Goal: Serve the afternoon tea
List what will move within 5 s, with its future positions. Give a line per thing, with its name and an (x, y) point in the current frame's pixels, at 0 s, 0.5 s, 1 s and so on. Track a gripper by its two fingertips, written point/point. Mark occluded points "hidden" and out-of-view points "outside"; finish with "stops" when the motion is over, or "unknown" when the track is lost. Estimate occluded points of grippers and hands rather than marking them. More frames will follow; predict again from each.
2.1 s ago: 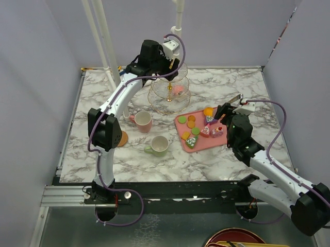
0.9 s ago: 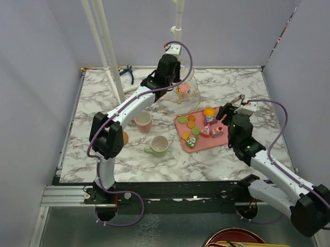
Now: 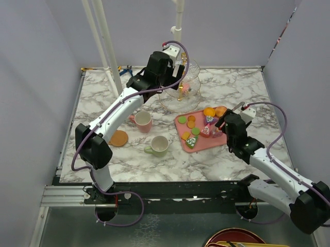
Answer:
pink-tipped metal tongs: (228, 117) (229, 121) (230, 126) (230, 128) (229, 130) (228, 133) (228, 131) (231, 110) (229, 83) (215, 67) (213, 63)
robot's left gripper: (159, 72)/(177, 79) (151, 75)/(169, 83) (148, 78)/(166, 86) (148, 78)/(166, 85) (149, 77)/(167, 86) (149, 76)/(167, 85) (150, 77)/(168, 86) (159, 89)/(174, 99) (177, 86)/(190, 98) (194, 77)/(207, 91) (197, 83)/(203, 89)
robot's right gripper: (221, 118)/(233, 124) (220, 120)/(230, 126) (225, 120)/(236, 127) (225, 118)/(236, 125) (228, 114)/(240, 121) (226, 125)/(236, 129) (229, 124)/(232, 125) (237, 111)/(239, 112) (233, 69)/(235, 69) (217, 59)/(218, 59) (216, 57)/(217, 57)

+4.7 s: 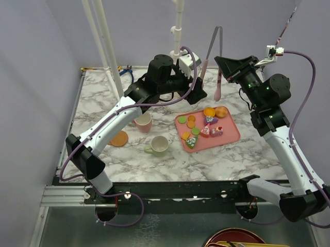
pink-tipped metal tongs: (214, 64) (213, 63) (206, 68) (201, 77) (201, 81) (201, 82) (202, 84) (202, 84) (203, 85) (210, 82) (216, 93)
robot's left gripper: (194, 80)/(206, 93) (200, 85)/(201, 87) (195, 87)/(196, 87) (191, 96)/(192, 97) (193, 99)/(193, 100) (194, 101)/(194, 102) (195, 101)/(195, 102) (194, 101)/(195, 102) (192, 92)/(194, 103) (179, 76)/(188, 96) (156, 71)/(172, 86)
robot's right gripper: (217, 57)/(218, 58) (215, 58)/(216, 58) (200, 74)/(212, 66) (208, 93)/(211, 80) (207, 93)/(204, 78) (201, 96)/(196, 79) (197, 95)/(192, 81) (196, 92)/(192, 82) (196, 90)/(192, 81) (199, 87)/(201, 76) (205, 92)/(214, 85)

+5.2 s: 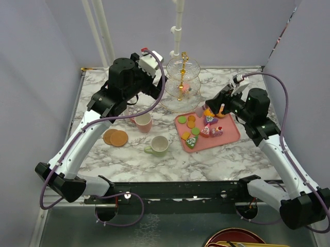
pink-tipped metal tongs: (219, 99) (225, 112) (229, 116) (229, 118) (228, 119) (227, 122) (228, 115) (217, 93) (203, 87) stops
pink donut: (186, 87) (186, 87) (186, 87) (186, 87) (186, 87) (186, 87) (186, 87) (185, 87) (184, 86) (181, 85) (179, 84)
pink swirl roll cake: (217, 132) (217, 132) (217, 132) (217, 132) (218, 132) (219, 133) (221, 124) (208, 102) (197, 98) (195, 98) (194, 96)
robot's left gripper: (147, 69)/(165, 84) (144, 70)/(163, 84) (145, 70)/(163, 84) (146, 70)/(164, 85) (146, 71)/(164, 85) (147, 71)/(164, 85) (146, 71)/(164, 85) (140, 74)/(159, 86) (137, 73)/(156, 85) (135, 72)/(155, 84) (135, 72)/(155, 84)
robot's right gripper: (207, 101)/(217, 97) (219, 111)/(230, 112) (225, 114)/(235, 118) (223, 115)/(233, 119) (222, 118)/(233, 122) (223, 120)/(231, 124) (227, 114)/(234, 116) (209, 93)/(215, 93) (198, 85)/(205, 86) (196, 88)/(202, 89) (197, 84)/(202, 86)

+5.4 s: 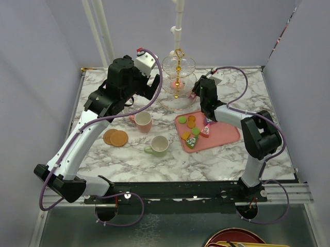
pink-tipped metal tongs: (201, 85) (201, 86) (205, 85) (216, 101) (218, 113) (216, 120) (214, 109) (197, 97) (186, 95) stops
pink swirl roll cake: (193, 95) (191, 96) (186, 96) (184, 96) stops
red and pink cake slice: (205, 131) (205, 131) (205, 131) (205, 131) (205, 131) (206, 132) (203, 120) (186, 108) (175, 106) stops
robot's left gripper: (135, 72)/(155, 85) (136, 73)/(155, 85) (136, 73)/(155, 85) (137, 73)/(156, 86) (138, 74)/(157, 86) stops
robot's right gripper: (196, 83)/(202, 86) (195, 83)/(204, 86) (199, 81)/(209, 84) (210, 96)/(220, 99) (212, 114)/(223, 117) (210, 120)/(218, 122) (212, 108)/(218, 110) (190, 95)/(196, 96) (180, 95)/(185, 96) (186, 95)/(191, 96) (190, 94)/(195, 95)

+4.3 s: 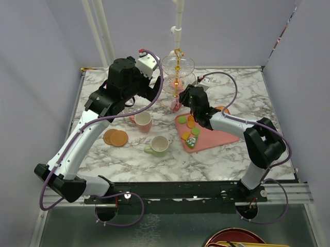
pink-tipped metal tongs: (186, 95) (186, 94) (186, 94) (186, 94) (191, 92) (194, 91) (191, 91) (191, 91) (194, 91) (197, 90) (197, 90)
pink donut: (177, 84) (176, 84) (174, 83) (173, 83) (170, 84) (167, 86) (165, 84) stops
pink swirl roll cake: (183, 96) (182, 95) (182, 93) (181, 92) (181, 91) (181, 91) (179, 89) stops
red and pink cake slice: (175, 107) (176, 105) (176, 104) (177, 103) (181, 102) stops
robot's right gripper: (182, 94)/(187, 95) (190, 94)/(195, 95) (185, 88)/(190, 90) (182, 91)/(187, 93) (191, 94)/(196, 96) (190, 88)/(195, 89) (187, 91)/(191, 92) (186, 89)/(194, 92) (187, 89)/(196, 92) (194, 87)/(203, 91) (191, 86)/(201, 89)

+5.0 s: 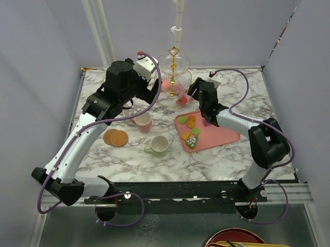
pink-tipped metal tongs: (196, 90) (205, 95) (213, 100) (218, 107) (218, 111) (216, 111) (215, 107) (208, 108) (201, 121) (199, 123) (198, 124)
orange egg tart: hidden hidden (209, 112) (207, 112) (204, 114) stops
robot's left gripper: (138, 76)/(157, 89) (138, 76)/(157, 89) (139, 76)/(157, 89) (139, 76)/(157, 89) (140, 76)/(158, 90) (145, 85)/(161, 99) (163, 100)/(172, 119) (170, 96)/(176, 117) (176, 105)/(181, 127) (179, 116)/(181, 134) (181, 129)/(181, 133)
robot's right gripper: (191, 86)/(201, 90) (192, 83)/(202, 87) (209, 99)/(220, 103) (222, 100)/(235, 105) (222, 103)/(230, 106) (225, 96)/(227, 97) (224, 89)/(226, 90) (209, 89)/(211, 88) (199, 102)/(199, 99) (198, 105)/(198, 102) (196, 105)/(196, 102)

